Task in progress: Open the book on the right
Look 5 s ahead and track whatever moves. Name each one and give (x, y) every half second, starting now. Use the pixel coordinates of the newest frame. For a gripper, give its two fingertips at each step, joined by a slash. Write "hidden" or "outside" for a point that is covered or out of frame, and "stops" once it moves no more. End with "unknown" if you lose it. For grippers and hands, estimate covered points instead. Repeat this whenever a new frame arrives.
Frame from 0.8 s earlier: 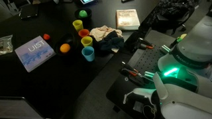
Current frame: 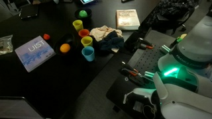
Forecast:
thick book with cream cover: (128, 20) (128, 20) (128, 20) (128, 20) (128, 20) (128, 20) (127, 19) (127, 19) (126, 18) (124, 18) (120, 18)
black robot gripper: outside outside outside (128, 11)/(139, 10) (128, 15)/(138, 15) (129, 15)/(139, 16) (128, 17)/(138, 17) (127, 13)/(137, 14) (121, 9)/(132, 9) (116, 4)/(127, 4) (107, 5)/(118, 6)

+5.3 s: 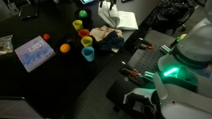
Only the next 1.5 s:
black robot gripper: (101, 8)/(110, 10) (102, 8)/(111, 9) (108, 5)/(119, 3) outside

